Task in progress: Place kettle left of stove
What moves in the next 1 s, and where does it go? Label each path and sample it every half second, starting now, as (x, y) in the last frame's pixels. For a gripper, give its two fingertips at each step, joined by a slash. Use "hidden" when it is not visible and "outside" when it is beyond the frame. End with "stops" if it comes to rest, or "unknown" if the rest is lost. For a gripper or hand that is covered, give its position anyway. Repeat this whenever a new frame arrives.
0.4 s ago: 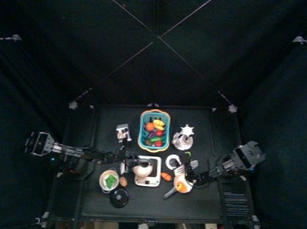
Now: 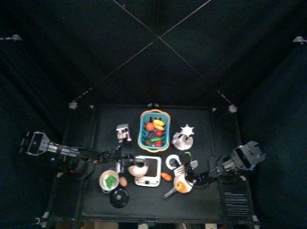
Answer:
cream toy kettle: (138, 168) (125, 161) (122, 159)
robot's left gripper: (137, 157)/(137, 165) (123, 152)/(123, 160) (118, 150)/(119, 159)

